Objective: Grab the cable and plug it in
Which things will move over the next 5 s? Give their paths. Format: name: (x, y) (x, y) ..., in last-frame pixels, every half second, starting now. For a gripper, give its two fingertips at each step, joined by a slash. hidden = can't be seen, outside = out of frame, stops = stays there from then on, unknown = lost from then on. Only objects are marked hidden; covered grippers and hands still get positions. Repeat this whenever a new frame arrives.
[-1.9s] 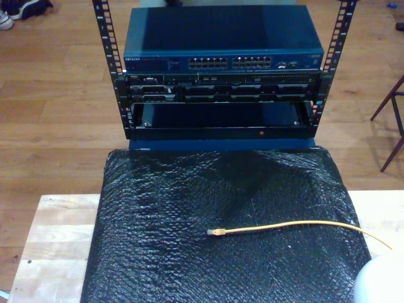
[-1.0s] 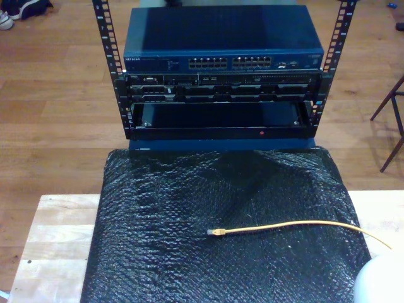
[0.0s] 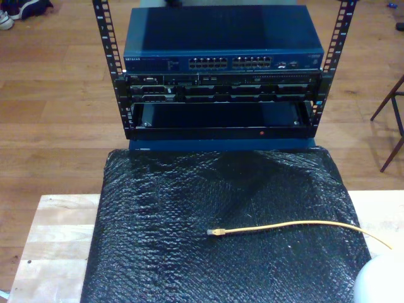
robot's left gripper: outside outside outside outside outside outside outside (7, 281)/outside (35, 263)/outside (41, 257)/outside (55, 248)/(32, 294)
robot's right gripper: outside outside outside outside outside outside outside outside outside outside/(403, 140) (343, 172)/(334, 133)

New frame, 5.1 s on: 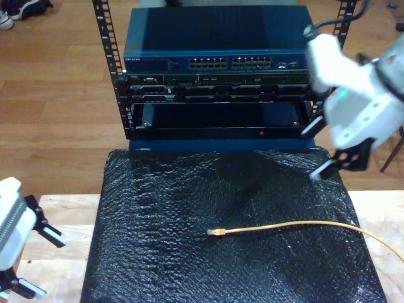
robot's left gripper: (57, 246)/(36, 292) (70, 246)/(50, 291) (88, 241)/(72, 283) (88, 245)/(74, 286) (90, 247)/(76, 288) stops
robot's right gripper: (324, 174)/(316, 135) (277, 200)/(270, 160) (259, 232)/(252, 191) (232, 252)/(223, 214) (229, 252)/(221, 215) (229, 251)/(222, 215) (232, 246)/(226, 214) (233, 241)/(228, 217) (233, 240)/(229, 219) (233, 238)/(230, 223) (232, 237)/(230, 226)

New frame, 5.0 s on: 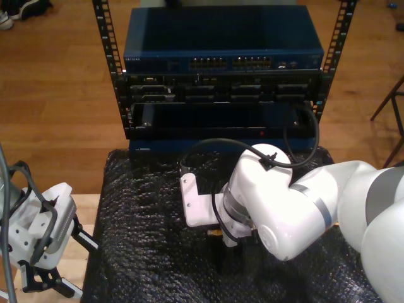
yellow ethernet cable: (304, 223) (305, 224) (307, 223) (309, 222) (324, 229) (330, 228) (336, 225) (339, 227) (337, 222) (333, 211) (332, 206)
robot's left gripper: (91, 250)/(77, 290) (92, 250)/(77, 290) (92, 250)/(77, 291) (92, 250)/(77, 291) (140, 239)/(126, 279) (177, 221)/(164, 261) (215, 202)/(202, 241) (243, 173)/(234, 212) (245, 145)/(240, 182) (236, 129)/(233, 166) (237, 128)/(231, 164)
robot's right gripper: (232, 237)/(230, 226) (232, 235)/(231, 228) (234, 237)/(233, 231) (236, 224)/(235, 218) (263, 228)/(263, 223) (274, 219)/(273, 213) (281, 205)/(281, 199) (274, 194)/(274, 188) (268, 178)/(269, 172) (259, 163)/(260, 157) (263, 149)/(263, 143)

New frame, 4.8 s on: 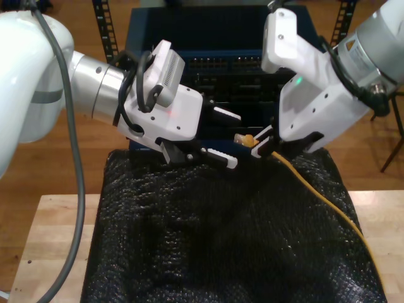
yellow ethernet cable: (332, 206) (332, 205) (332, 206) (331, 208) (331, 208) (331, 207) (331, 207) (331, 208) (332, 210) (328, 214) (325, 213)
robot's left gripper: (234, 125)/(230, 161) (237, 130)/(232, 162) (233, 137)/(231, 154) (233, 135)/(231, 152) (236, 132)/(234, 148) (236, 136)/(234, 151) (236, 139)/(235, 149) (237, 144)/(237, 148) (238, 144)/(237, 148) (230, 144)/(229, 147) (232, 144)/(231, 146)
robot's right gripper: (261, 153)/(262, 146) (263, 150)/(263, 144) (262, 152)/(263, 146) (262, 155)/(262, 150) (261, 156)/(262, 150) (261, 155)/(262, 149) (262, 155)/(262, 149) (262, 156)/(262, 150) (264, 162)/(266, 133) (278, 148)/(273, 97) (283, 143)/(276, 85)

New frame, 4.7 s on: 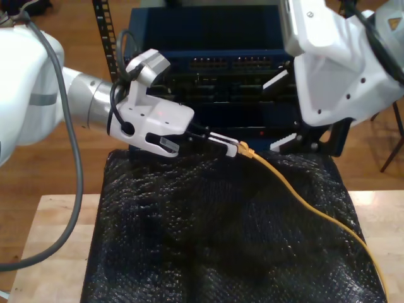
yellow ethernet cable: (326, 217) (324, 211) (322, 206) (320, 201) (319, 198) (323, 193) (321, 194) (318, 198) (320, 195) (323, 193) (326, 191)
robot's left gripper: (231, 150)/(230, 152) (231, 141)/(230, 142) (219, 131)/(217, 131) (217, 125)/(214, 125) (212, 118)/(207, 117) (209, 113)/(204, 112) stops
robot's right gripper: (280, 146)/(274, 91) (283, 140)/(276, 77) (274, 125)/(267, 57) (253, 135)/(245, 66) (247, 127)/(246, 56) (244, 127)/(244, 58) (234, 125)/(233, 81) (231, 127)/(229, 86) (229, 125)/(228, 95) (229, 122)/(228, 94) (228, 118)/(228, 96)

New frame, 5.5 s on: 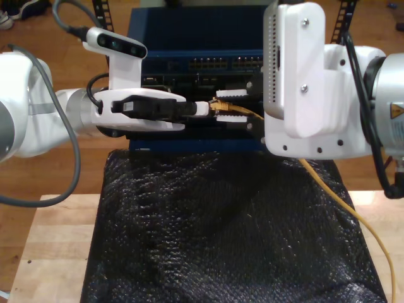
yellow ethernet cable: (328, 191) (332, 186) (331, 187) (327, 190) (344, 187) (362, 159) (365, 162) (362, 168) (365, 172) (364, 175) (363, 177)
robot's left gripper: (208, 116)/(203, 115) (207, 116)/(202, 115) (212, 111)/(174, 104) (198, 92)/(160, 87) (143, 58)/(118, 65) (129, 102)/(120, 123) (62, 154)/(45, 189) outside outside outside outside
robot's right gripper: (227, 115)/(227, 99) (226, 111)/(226, 102) (226, 113)/(226, 104) (221, 108)/(221, 100) (275, 134)/(275, 127) (323, 151)/(323, 145) (331, 161)/(331, 155) (328, 167)/(328, 162) (331, 171)/(331, 166) (331, 178)/(331, 173) (330, 178)/(330, 173)

